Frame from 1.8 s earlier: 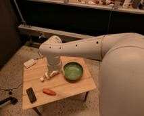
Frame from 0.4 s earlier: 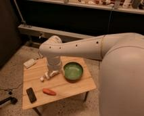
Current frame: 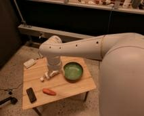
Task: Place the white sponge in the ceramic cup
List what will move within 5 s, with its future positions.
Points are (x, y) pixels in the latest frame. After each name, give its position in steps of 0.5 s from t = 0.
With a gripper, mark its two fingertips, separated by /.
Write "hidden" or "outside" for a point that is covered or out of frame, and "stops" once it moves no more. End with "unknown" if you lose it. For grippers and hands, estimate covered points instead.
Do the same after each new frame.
robot gripper: (49, 79)/(64, 75) (48, 78)/(63, 74) (43, 76)/(57, 69) (37, 73)/(51, 66) (27, 73)/(41, 65) (16, 73)/(30, 64) (7, 71)/(20, 64) (6, 68)/(20, 63) (11, 64)/(25, 61) (16, 63)/(28, 60) (21, 66)/(32, 61)

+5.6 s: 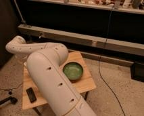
robot gripper: (27, 69)/(36, 63) (27, 69)/(36, 63) (26, 70)/(36, 63) (26, 70)/(36, 63) (26, 70)/(36, 63) (26, 70)/(36, 63) (26, 70)/(36, 63) (25, 67)/(35, 62) (24, 64)/(33, 60) (24, 65)/(32, 60) (26, 68)/(33, 61)

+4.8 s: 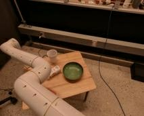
white sponge: (30, 63) (30, 63) (30, 63) hidden hidden hidden hidden (26, 48) (28, 45) (34, 44) (38, 45)
robot gripper: (25, 68)/(33, 61) (26, 68)/(33, 61) (27, 67)/(32, 61) (27, 67)/(32, 62) (28, 66)/(32, 62) (27, 65)/(31, 61) (25, 60)/(29, 56) (23, 51)/(27, 47) (24, 48)/(29, 43) (31, 47)/(35, 43) (35, 47)/(39, 43)

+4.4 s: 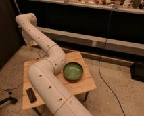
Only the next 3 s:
white sponge: (33, 44) (37, 45) (40, 45) (39, 45) (38, 43) (37, 42) (36, 42)
robot gripper: (30, 46)/(34, 42) (34, 47)/(38, 43) (37, 47)/(41, 43) (36, 47)/(40, 43) (35, 45)/(39, 41) (33, 45)/(38, 41) (32, 44)/(37, 40)

